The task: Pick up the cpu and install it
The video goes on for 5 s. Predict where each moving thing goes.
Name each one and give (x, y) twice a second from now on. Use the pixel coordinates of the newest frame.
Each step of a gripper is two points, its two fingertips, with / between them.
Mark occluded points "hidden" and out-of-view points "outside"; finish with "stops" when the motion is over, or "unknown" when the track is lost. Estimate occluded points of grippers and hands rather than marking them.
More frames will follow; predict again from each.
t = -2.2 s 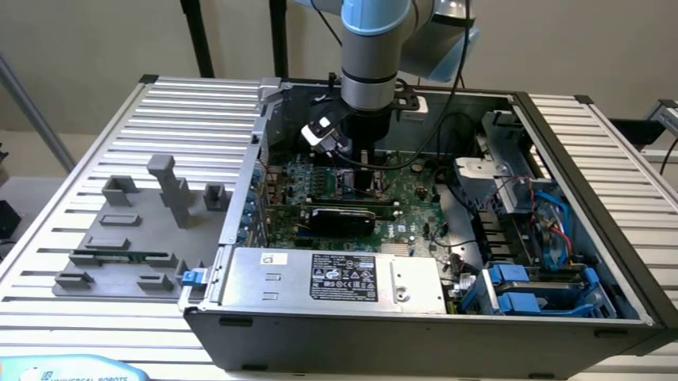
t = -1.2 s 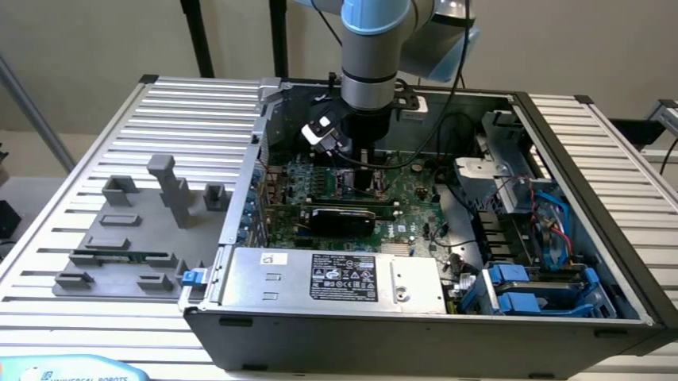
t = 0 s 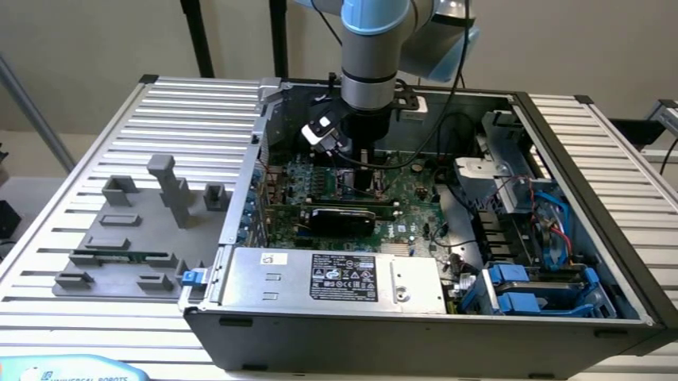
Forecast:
gripper: (360, 195)/(359, 177) (360, 196)/(359, 175) (360, 196)/(359, 173) (360, 194)/(360, 171) (361, 192)/(360, 169) (361, 190)/(360, 167) (361, 188)/(360, 170) (360, 184)/(360, 176) stops

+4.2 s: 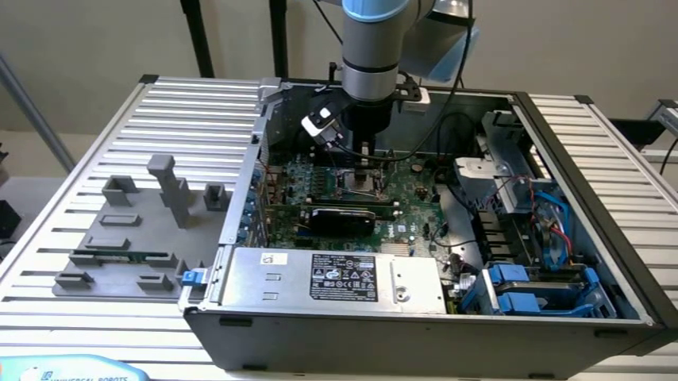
gripper: (360, 180)/(360, 180) (360, 180)/(360, 180) (360, 180)/(360, 180) (360, 180)/(360, 180) (361, 174)/(361, 174) (366, 168)/(366, 168) (375, 163)/(375, 163) (388, 158)/(388, 158) (401, 157)/(401, 157) (406, 158)/(406, 158) (405, 163)/(405, 162)

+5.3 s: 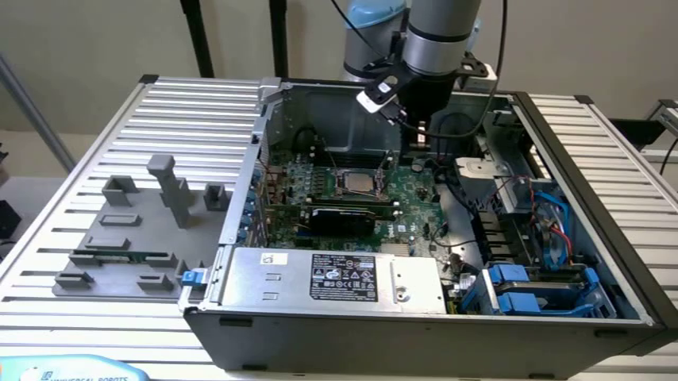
metal CPU socket load plate: (381, 175) (379, 174) (376, 175) (369, 178) (363, 180) stops
gripper: (405, 165)/(405, 164) (400, 165)/(400, 165) (391, 165)/(391, 164) (382, 165)/(382, 164) (372, 165)/(372, 164) (363, 165)/(363, 165) (352, 165)/(352, 165) (339, 166)/(339, 165) (324, 165)/(324, 165) (311, 165)/(311, 165) (310, 165)/(310, 165)

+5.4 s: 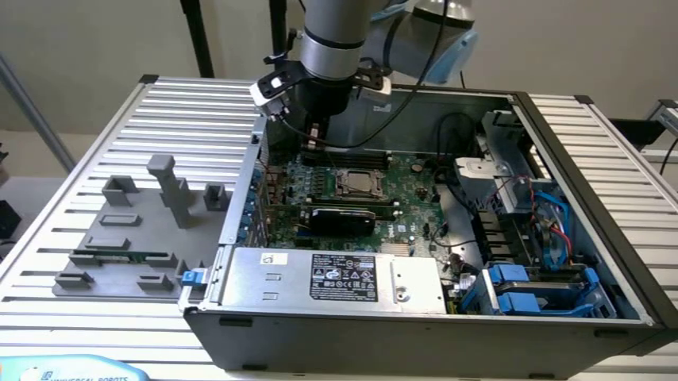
gripper: (310, 165)/(310, 164) (310, 164)/(310, 164) (310, 164)/(310, 164) (310, 164)/(311, 164) (310, 163)/(310, 163) (309, 161)/(309, 161) (308, 159)/(308, 159) (308, 156)/(308, 156) (308, 152)/(308, 152) (309, 148)/(309, 148) (310, 146)/(311, 146)

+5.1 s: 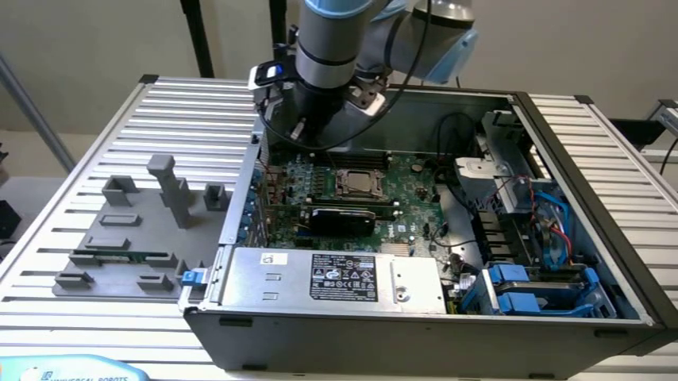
thin metal socket lever: (331, 158) (331, 158) (331, 157) (334, 157) (340, 156) (346, 157) (349, 158) (350, 159) (352, 160) stops
gripper: (311, 146)/(311, 146) (313, 145)/(314, 145) (318, 145)/(318, 144) (324, 145)/(324, 144) (332, 145)/(332, 145) (341, 145)/(342, 145) (343, 147)/(344, 147) (343, 150)/(343, 150) (342, 153)/(342, 153) stops

